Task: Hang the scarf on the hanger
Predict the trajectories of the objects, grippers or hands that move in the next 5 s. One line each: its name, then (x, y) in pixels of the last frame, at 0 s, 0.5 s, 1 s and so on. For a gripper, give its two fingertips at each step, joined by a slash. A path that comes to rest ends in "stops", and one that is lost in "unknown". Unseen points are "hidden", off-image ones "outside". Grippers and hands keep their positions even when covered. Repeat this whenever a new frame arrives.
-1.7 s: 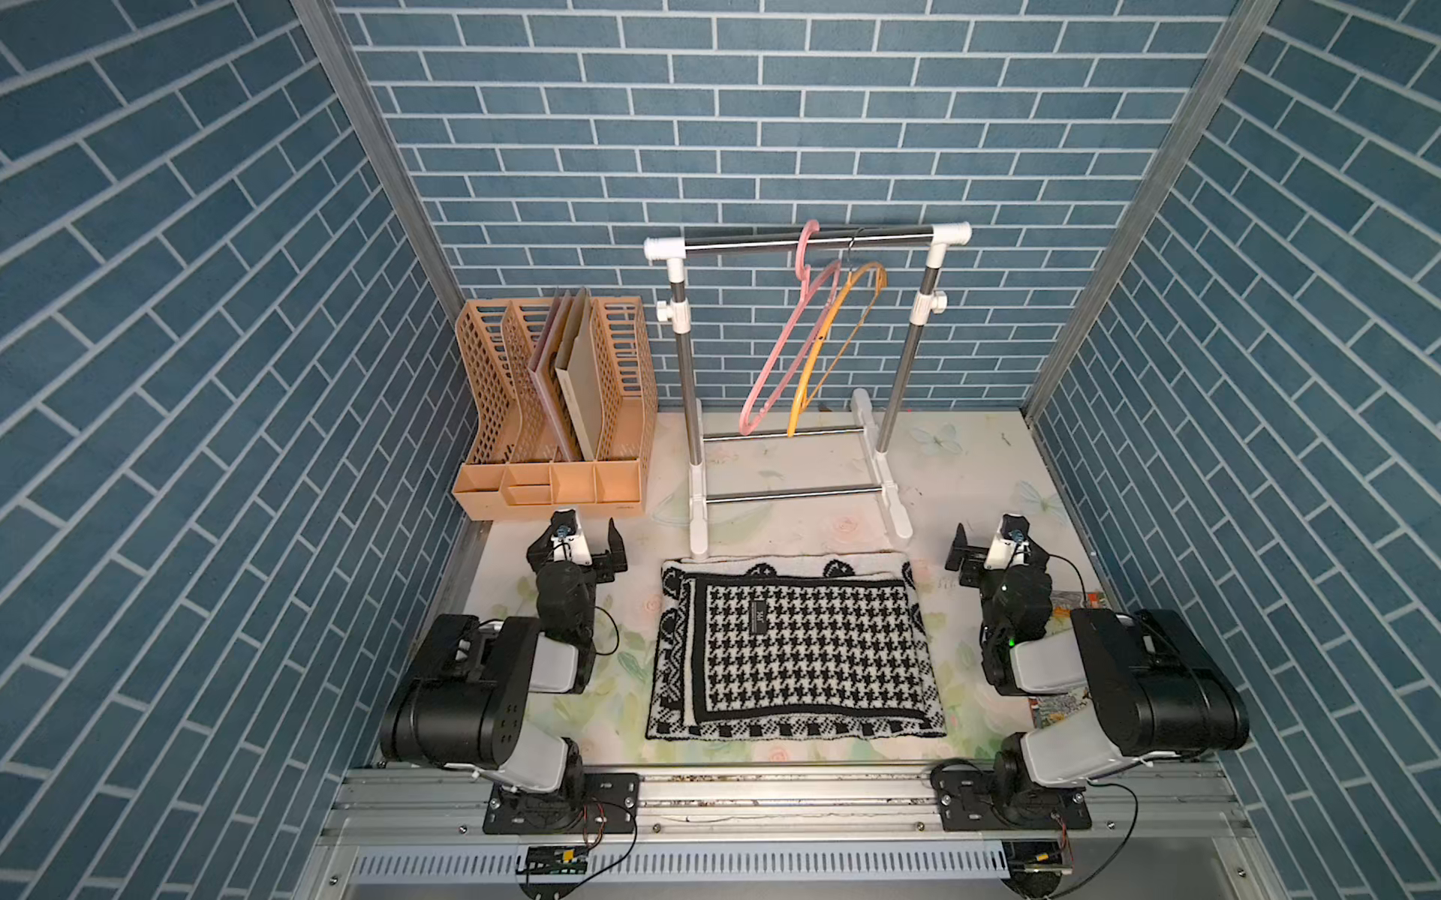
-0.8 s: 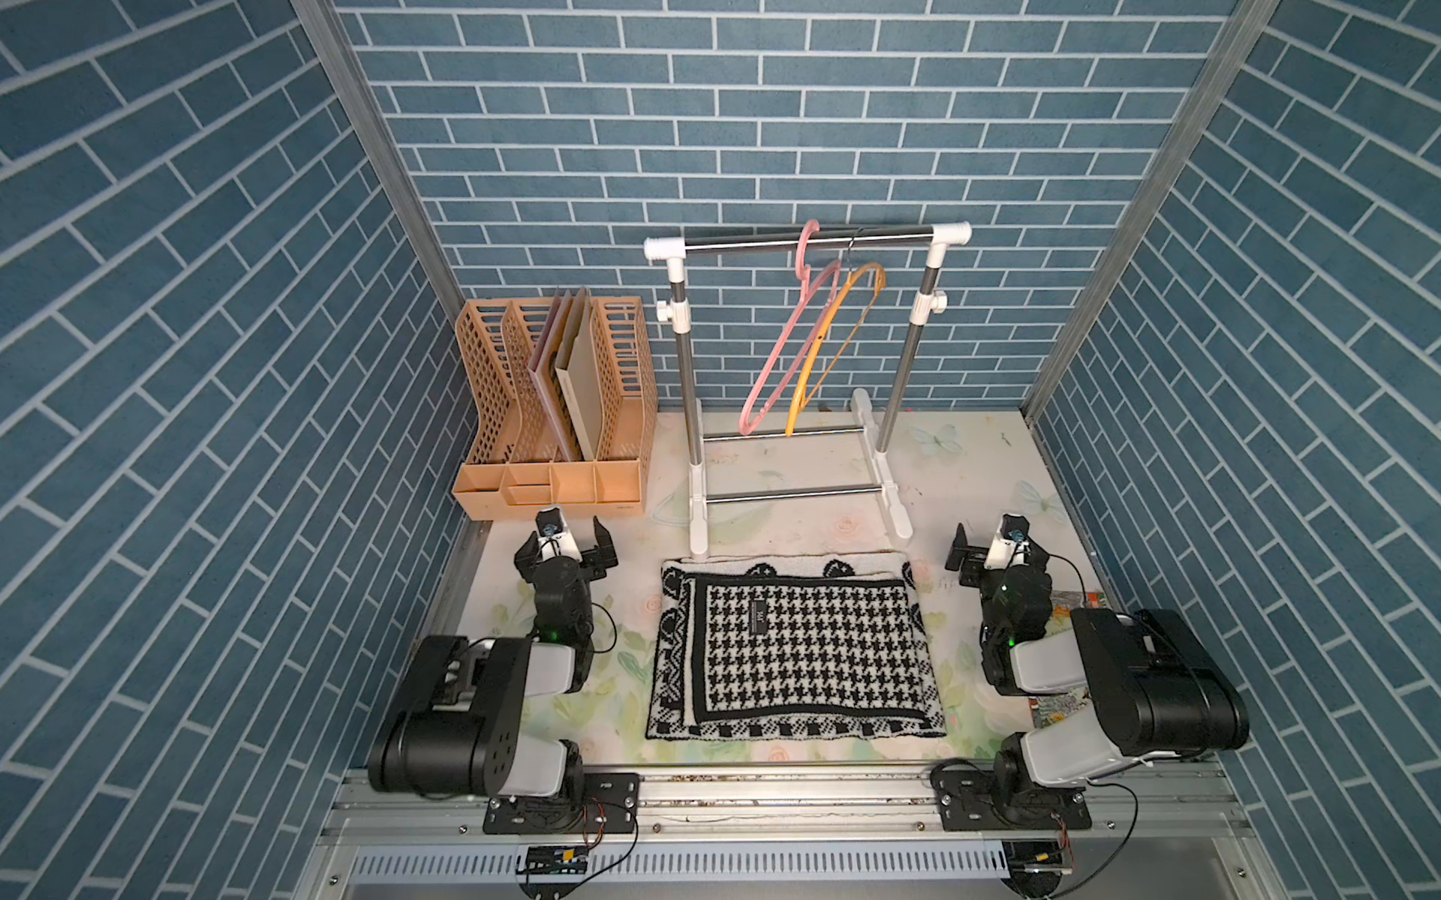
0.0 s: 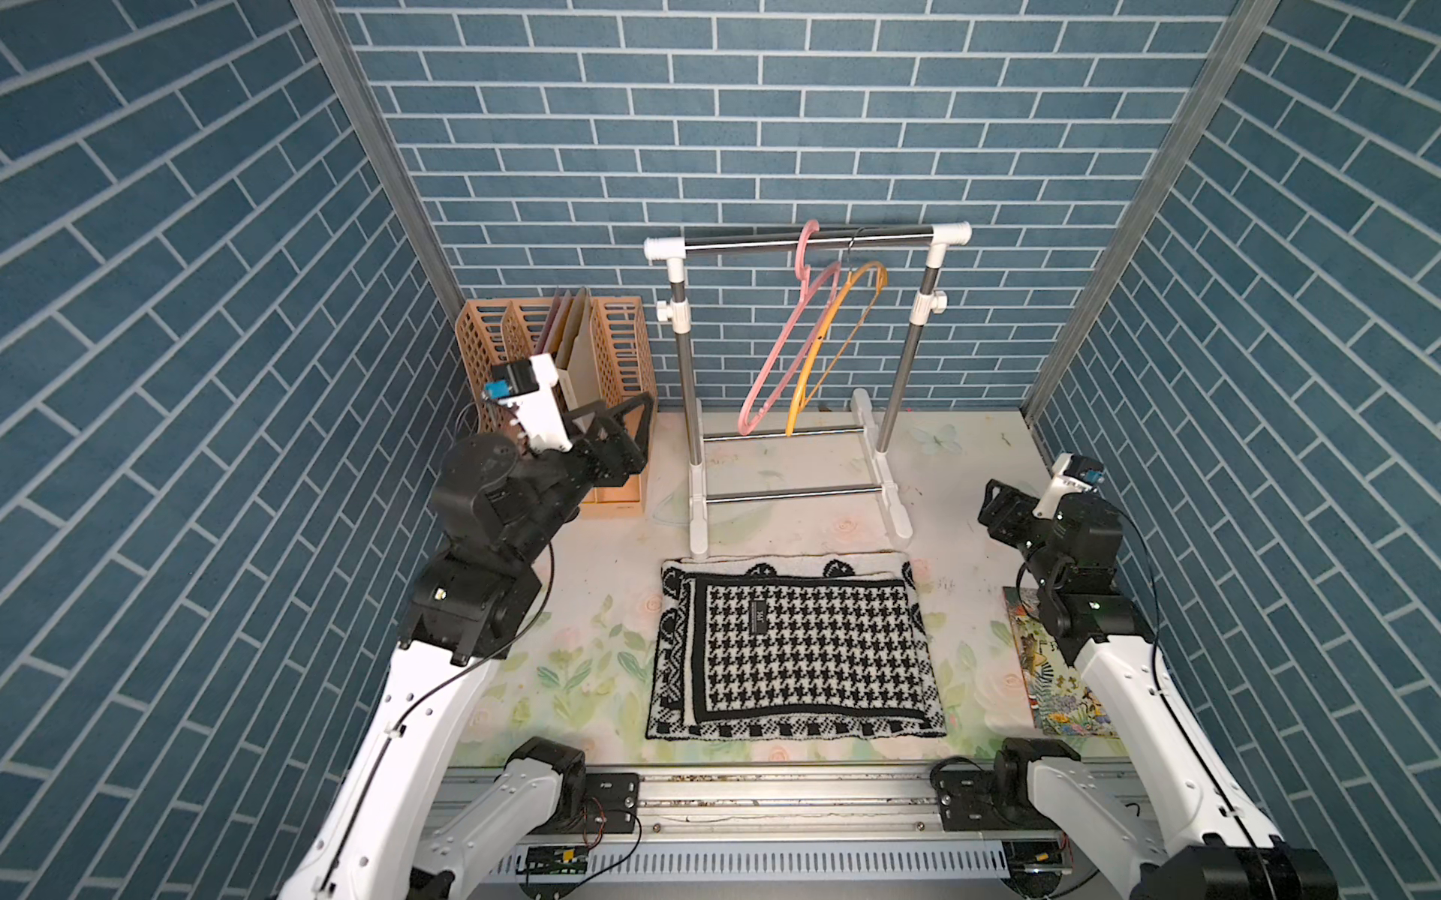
orange hanger: (835, 337) (835, 337) (835, 337) (835, 337) (837, 336) (844, 331) (830, 352) (822, 478) (790, 580) (753, 607) (766, 616)
robot's left gripper: (605, 404)/(650, 397) (780, 342)/(827, 348) (790, 372)/(832, 377) (806, 362)/(821, 365) (815, 371)/(820, 372) (827, 362)/(835, 364) (808, 376)/(818, 379) (779, 543)/(789, 545) (791, 659)/(800, 659) (753, 681)/(761, 678) (785, 682)/(792, 680)
robot's right gripper: (991, 483)/(1030, 501) (950, 553)/(981, 566) (952, 569)/(983, 583) (951, 572)/(983, 586) (951, 573)/(983, 587) (950, 576)/(981, 590) (950, 574)/(981, 587) (952, 569)/(982, 582) (946, 579)/(976, 593) (925, 596)/(947, 606) (919, 618)/(940, 629)

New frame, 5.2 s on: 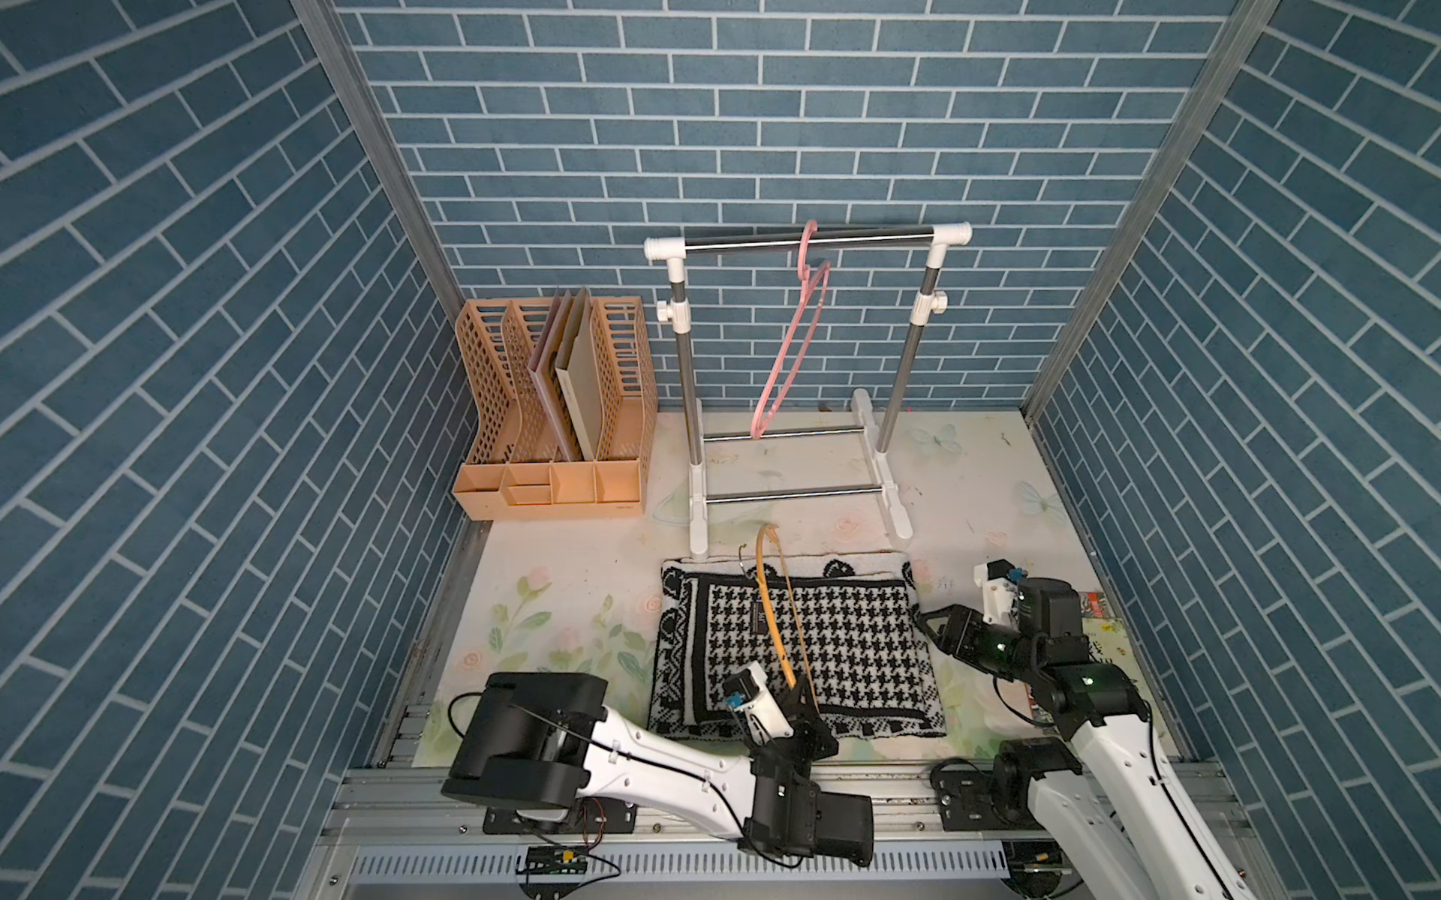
orange hanger: (779, 619) (774, 614) (768, 613) (764, 612) (763, 612) (761, 612) stops
black and white houndstooth scarf: (795, 652) (795, 652) (795, 652) (795, 652) (793, 651) (775, 645) (748, 642) (734, 643) stops
robot's left gripper: (798, 684)/(806, 681) (784, 686)/(793, 684) (771, 686)/(780, 684) stops
robot's right gripper: (919, 620)/(939, 630) (903, 646)/(921, 659) (899, 651)/(916, 666) (897, 649)/(916, 664) (893, 650)/(898, 653) (842, 620)/(843, 621) (765, 603)/(767, 603) (725, 612)/(726, 613) (714, 624)/(725, 630) (745, 591)/(754, 597) (753, 576)/(768, 580)

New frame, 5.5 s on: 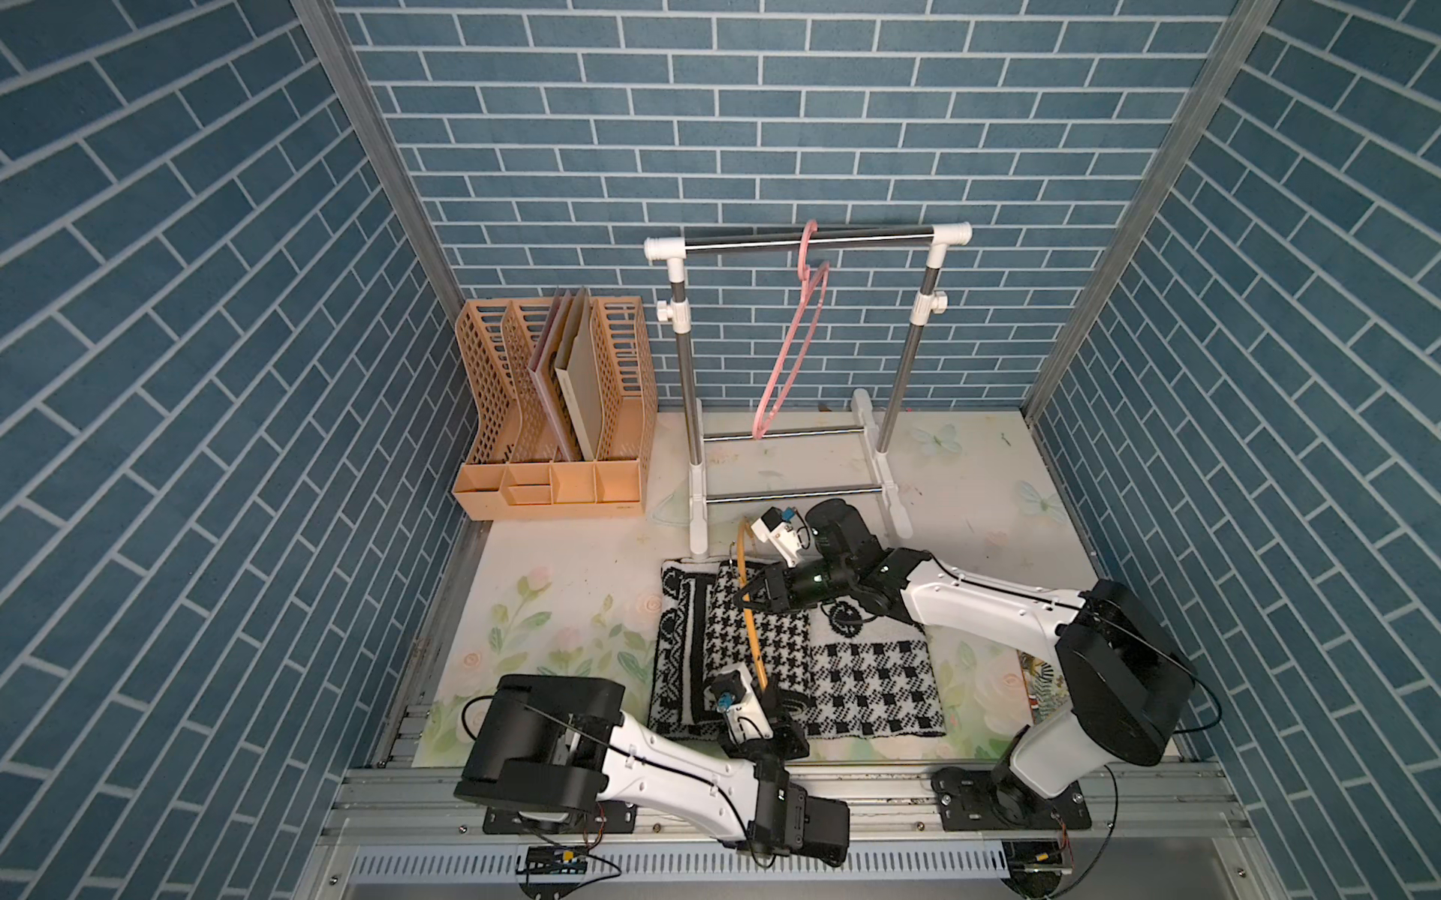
orange hanger: (754, 617) (769, 615) (789, 620) (803, 626) (807, 629) (808, 630) (808, 630) (813, 626) (802, 632) stops
robot's left gripper: (765, 684)/(773, 682) (751, 686)/(812, 670) (731, 659)/(766, 633) (715, 665)/(752, 650) (727, 635)/(760, 627) (734, 637)/(763, 631) (741, 649)/(756, 646) (733, 646)/(736, 646) (707, 662)/(710, 662) (691, 663)/(711, 660) (733, 561)/(771, 555)
robot's right gripper: (736, 600)/(742, 599) (752, 603)/(754, 604) (778, 601)/(779, 602) (794, 607)/(794, 608) (797, 606)/(797, 607) (798, 606)/(798, 607) (798, 605)/(799, 606) (801, 602)/(802, 603) (789, 608)/(789, 609) stops

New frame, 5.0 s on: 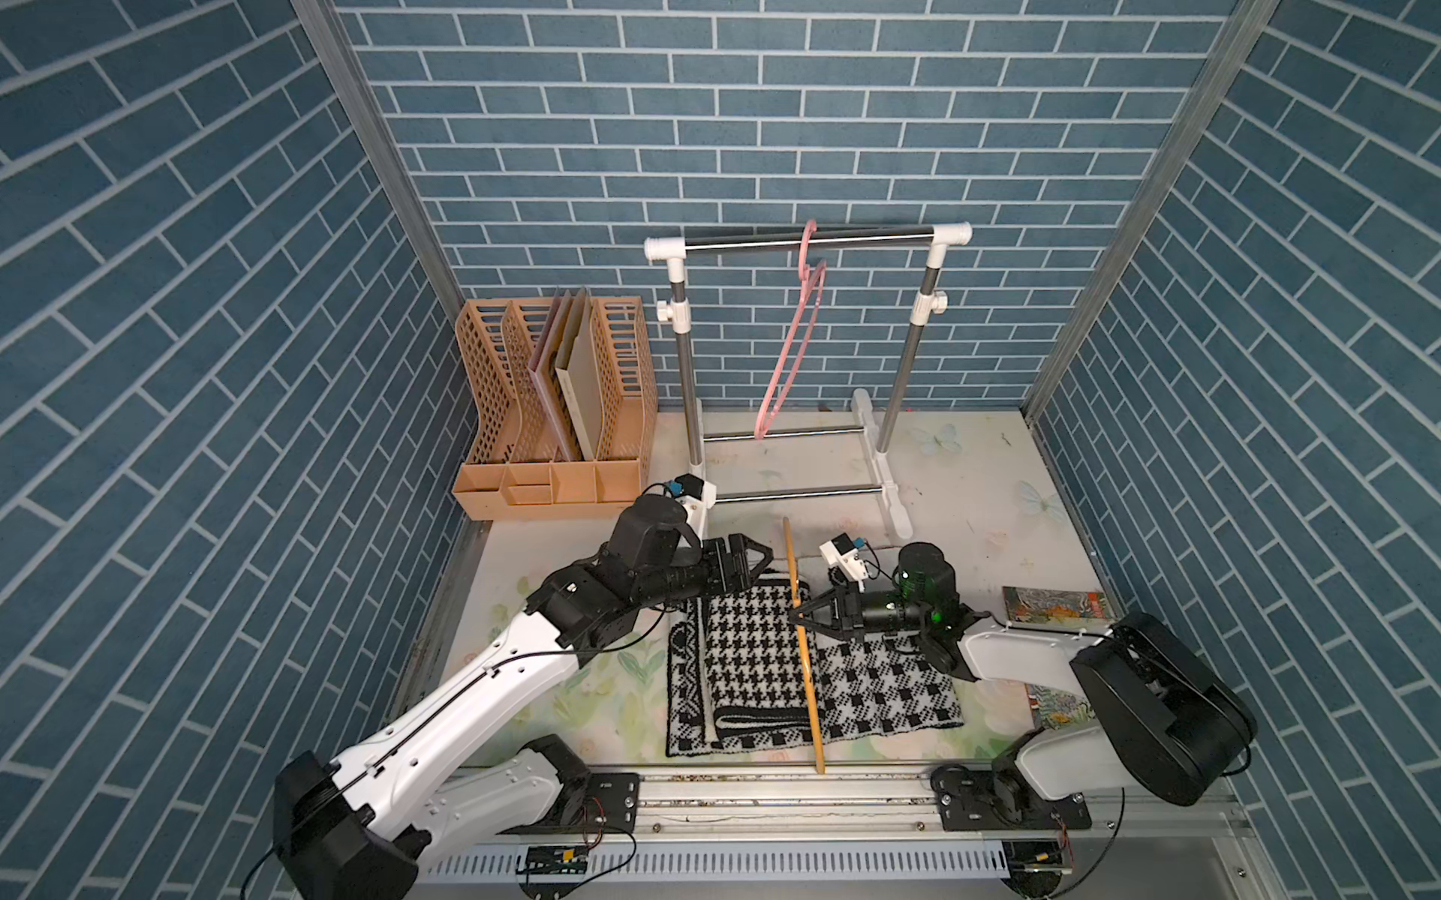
orange hanger: (804, 639) (806, 639) (806, 639) (805, 636) (806, 631) (814, 629) (817, 632) (817, 631) (823, 626) (828, 621) (826, 607)
black and white houndstooth scarf: (743, 655) (743, 655) (743, 655) (743, 655) (744, 654) (748, 652) (750, 652) (750, 652) (755, 652) (763, 651) (776, 641)
robot's left gripper: (733, 561)/(772, 555) (786, 534)/(824, 534) (778, 584)/(806, 586) (806, 580)/(812, 581) (804, 565)/(807, 565) (816, 554)/(819, 553) (818, 560)/(822, 560) (817, 559)/(820, 559) (817, 560)/(820, 560) (818, 561)/(821, 561) (791, 514)/(862, 505)
robot's right gripper: (791, 616)/(791, 617) (792, 615)/(793, 616) (794, 614)/(795, 615) (794, 615)/(795, 616) (809, 587)/(835, 592) (830, 590)/(861, 582) (798, 625)/(829, 611) (799, 645)/(827, 631) (810, 659)/(825, 651) stops

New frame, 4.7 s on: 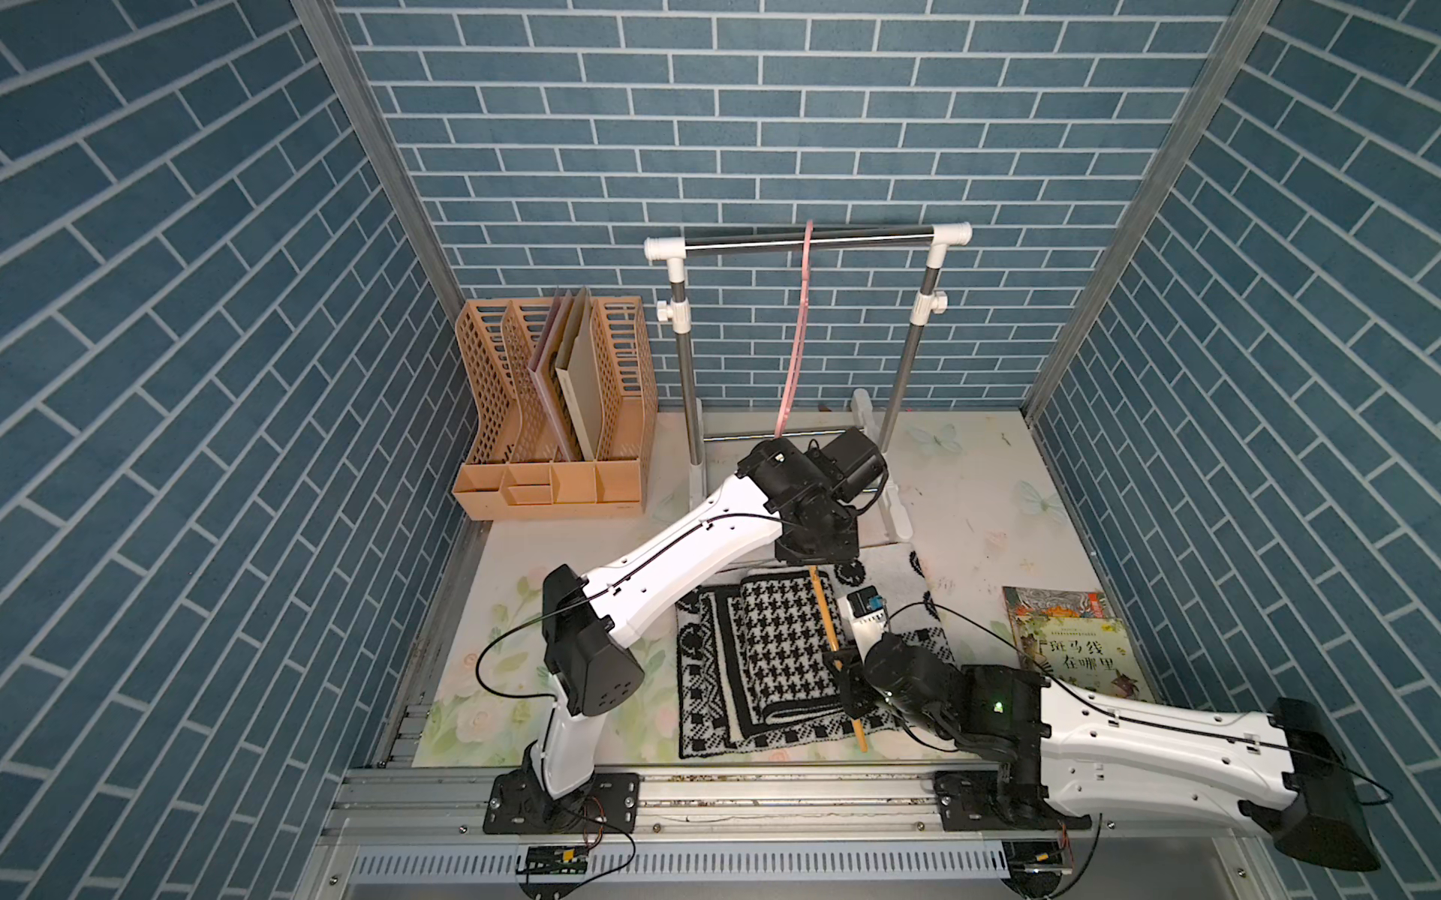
orange hanger: (829, 619) (825, 600) (853, 560) (904, 506) (891, 461) (866, 406) (863, 353) (866, 352) (862, 354) (848, 343) (841, 339)
black and white houndstooth scarf: (765, 650) (782, 635) (836, 594) (897, 536) (881, 512) (856, 468) (845, 408) (853, 408) (841, 404) (832, 393) (828, 392)
robot's left gripper: (814, 556)/(843, 555) (745, 498)/(814, 480) (695, 531)/(758, 511) (688, 555)/(745, 536) (687, 556)/(740, 540) (679, 570)/(732, 555) (679, 582)/(731, 568) (679, 582)/(730, 568) (678, 562)/(732, 547) (714, 378)/(768, 358) (766, 360)/(812, 352)
robot's right gripper: (824, 659)/(831, 656) (818, 640)/(824, 636) (846, 607)/(852, 603) (895, 539)/(901, 537) (859, 470)/(865, 471) (844, 386)/(847, 388) (851, 317)/(852, 320) (845, 323)/(846, 327) (857, 347)/(863, 369) (912, 415)/(936, 430) (918, 468)/(947, 480)

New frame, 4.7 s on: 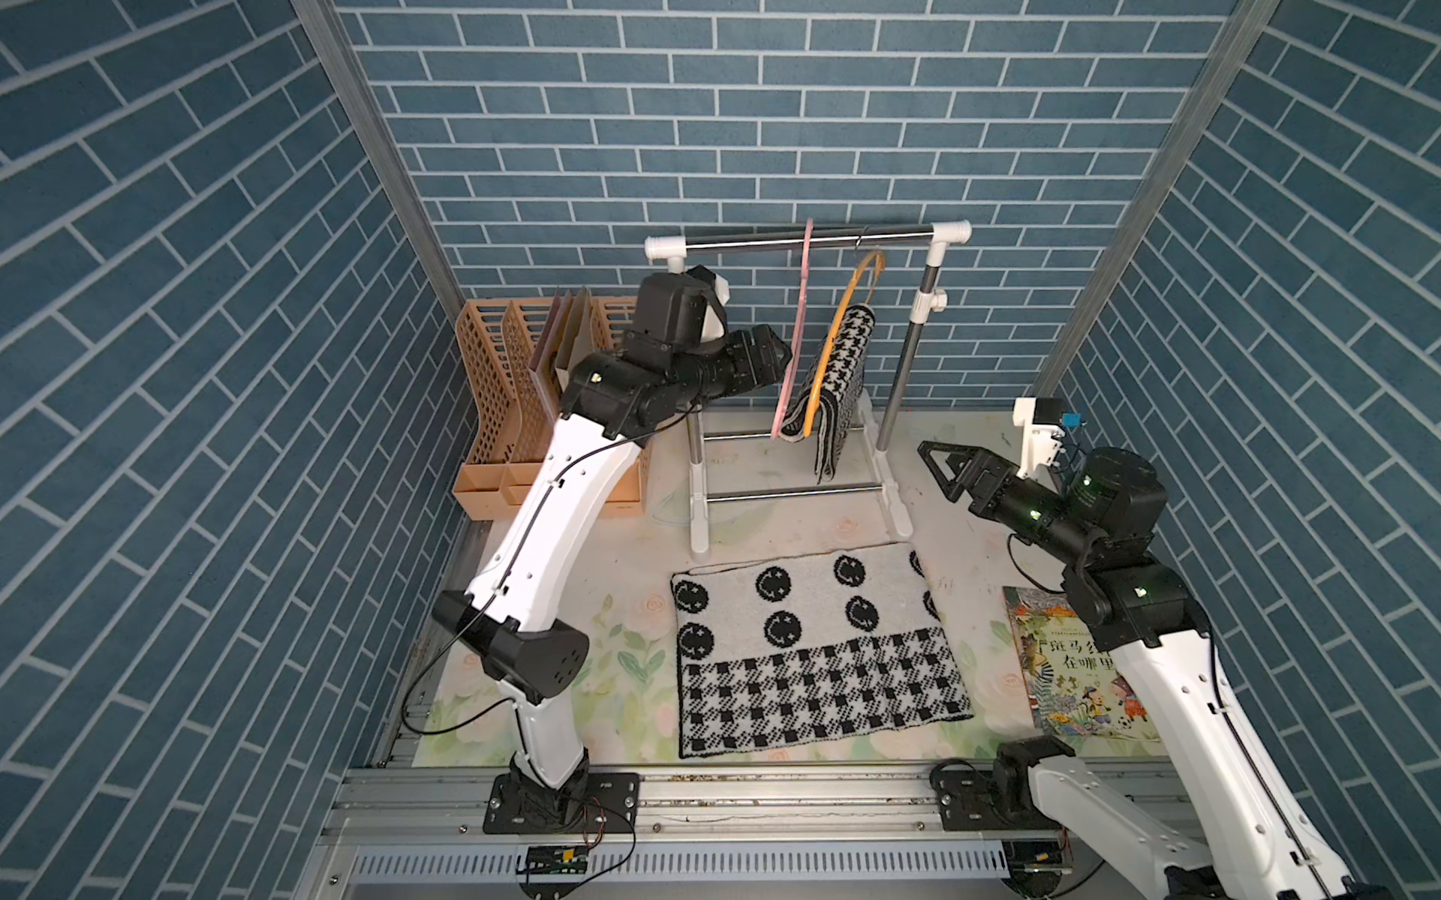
pink hanger: (795, 335) (792, 334) (790, 331) (772, 339) (730, 394) (707, 484) (742, 540) (776, 596) (804, 633) (823, 635) (827, 636)
robot's left gripper: (741, 368)/(791, 352) (769, 355)/(803, 350) (775, 353)/(780, 353) (759, 346)/(765, 346) (692, 412)/(698, 411) (669, 571)/(674, 570) (738, 648)/(743, 647) (802, 689)/(808, 688) (797, 695)/(802, 693) (835, 697)/(840, 695) (822, 695)/(827, 693)
robot's right gripper: (923, 446)/(950, 457) (916, 471)/(945, 482) (910, 467)/(938, 477) (906, 476)/(934, 485) (900, 479)/(926, 488) (899, 502)/(927, 511) (901, 564)/(931, 577) (910, 580)/(943, 593) (916, 592)/(952, 607) (913, 612)/(951, 630) (921, 624)/(955, 647)

